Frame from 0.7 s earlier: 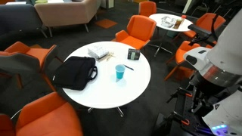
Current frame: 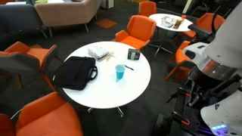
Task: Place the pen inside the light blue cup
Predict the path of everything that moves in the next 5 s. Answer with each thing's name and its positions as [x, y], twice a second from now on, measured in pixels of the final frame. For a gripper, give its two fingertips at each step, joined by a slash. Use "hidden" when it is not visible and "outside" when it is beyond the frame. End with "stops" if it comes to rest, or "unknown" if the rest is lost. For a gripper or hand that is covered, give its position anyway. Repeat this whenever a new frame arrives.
black pen: [129, 68] [129, 68] [129, 68] [129, 68] [129, 68] [129, 68] [129, 68] [129, 68] [128, 67] [122, 64] [117, 60]
gripper: [186, 86]/[188, 105] [179, 59]/[178, 70] [162, 56]/[160, 64] [148, 55]/[145, 61] [138, 59]/[134, 65] [134, 63]/[129, 68] [131, 65]/[127, 69] [128, 65]/[125, 68] [126, 67]/[126, 67] [120, 63]/[120, 63] [116, 56]/[116, 56]

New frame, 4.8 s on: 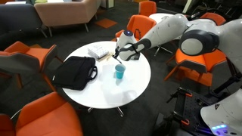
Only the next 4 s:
black pen: [117, 59] [118, 60] [119, 61] [119, 61] [119, 61] [118, 63] [117, 66] [118, 69] [120, 72]
gripper: [115, 58]/[115, 58] [118, 53]/[118, 53] [120, 60]/[119, 60] [119, 60]/[119, 60] [118, 59]/[118, 59] [115, 61]/[115, 61] [115, 64]/[115, 64] [116, 65]/[115, 66] [119, 60]/[114, 67]

